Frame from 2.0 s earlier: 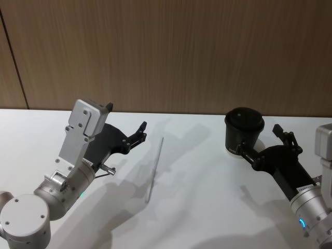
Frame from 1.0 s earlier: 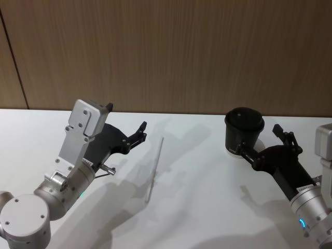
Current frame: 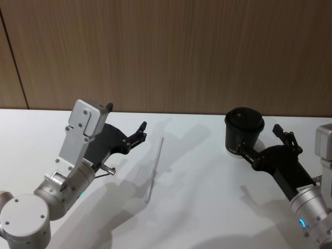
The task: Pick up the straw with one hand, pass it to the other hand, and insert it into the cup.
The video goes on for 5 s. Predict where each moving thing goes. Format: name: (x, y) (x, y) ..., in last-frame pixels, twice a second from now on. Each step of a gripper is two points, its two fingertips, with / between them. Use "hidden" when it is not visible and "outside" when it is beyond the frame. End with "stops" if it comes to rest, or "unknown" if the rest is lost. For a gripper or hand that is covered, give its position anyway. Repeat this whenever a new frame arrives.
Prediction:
robot's left gripper: (111, 104)/(144, 123) (111, 104)/(144, 123) (111, 104)/(144, 123) (111, 104)/(144, 123) (112, 105)/(144, 123) (117, 116)/(149, 133) (118, 131)/(150, 147) (120, 148)/(152, 162) (124, 158)/(156, 172) (129, 164)/(160, 177) (132, 168)/(163, 180)

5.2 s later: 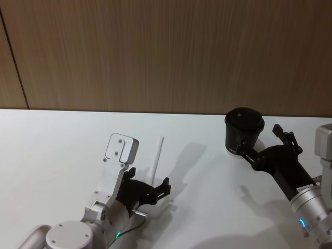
robot's left gripper: (134, 169)/(166, 180) (140, 172)/(172, 183) (138, 173)/(170, 184) (135, 176)/(167, 184) (134, 178)/(166, 186) (132, 179)/(164, 186) (135, 180)/(157, 184) (137, 181)/(155, 184) (139, 181)/(154, 184) (142, 182)/(150, 184) (145, 184)/(146, 184)

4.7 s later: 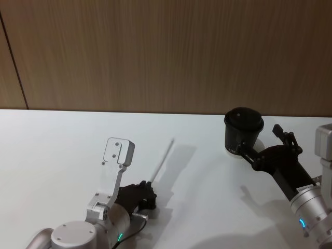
white straw: (157, 169) (157, 169) (156, 168) (165, 154) (178, 131) (190, 112) (204, 96) (214, 92) (218, 90) stops
robot's left gripper: (144, 183)/(148, 184) (145, 184)/(146, 184) (145, 183)/(146, 184) (151, 171)/(152, 171) (159, 151)/(160, 151) (166, 131)/(167, 132) (178, 119)/(179, 120) (186, 115)/(187, 116) (188, 114)/(189, 115) stops
robot's right gripper: (240, 135)/(275, 127) (240, 135)/(275, 127) (240, 135)/(275, 127) (240, 135)/(275, 127) (240, 135)/(275, 127) (240, 135)/(275, 127) (240, 135)/(275, 127) (240, 135)/(275, 127) (240, 135)/(275, 127) (240, 134)/(275, 125) (245, 115)/(279, 111)

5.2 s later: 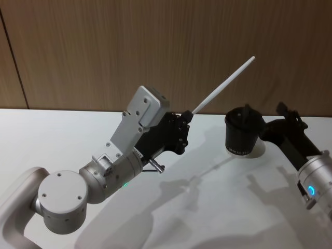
robot's right gripper: (246, 106)/(279, 104) (242, 95)/(271, 94) (239, 83)/(262, 87) (231, 77)/(250, 85) (221, 76)/(239, 88) (216, 73)/(234, 87) (215, 71)/(232, 86) (218, 74)/(228, 82) (223, 78)/(226, 80) stops

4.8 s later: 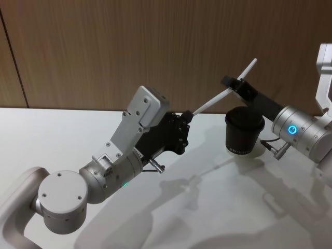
white straw: (224, 93) (226, 91) (231, 82) (244, 65) (253, 52) (256, 52) (255, 57) (254, 64) (251, 72) (244, 85) (238, 99)
robot's left gripper: (189, 113)/(190, 114) (185, 107)/(197, 118) (179, 101)/(204, 124) stops
robot's right gripper: (225, 79)/(226, 79) (227, 74)/(227, 75) (235, 59)/(236, 59) (247, 38)/(248, 38) (253, 24)/(253, 24) (253, 27)/(254, 27) (250, 37)/(251, 37) (248, 44)/(249, 43) (247, 50)/(248, 49) (247, 54)/(248, 54) (242, 58)/(247, 55)

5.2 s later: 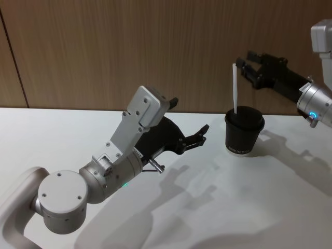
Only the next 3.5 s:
robot's left gripper: (177, 100)/(206, 126) (177, 99)/(206, 126) (176, 79)/(205, 108) (170, 57)/(201, 86) (164, 56)/(197, 80) (164, 60)/(198, 82) stops
robot's right gripper: (239, 60)/(248, 54) (233, 64)/(253, 50) (235, 66)/(262, 49) (235, 73)/(263, 55) (227, 81)/(256, 62) (223, 83)/(251, 64) stops

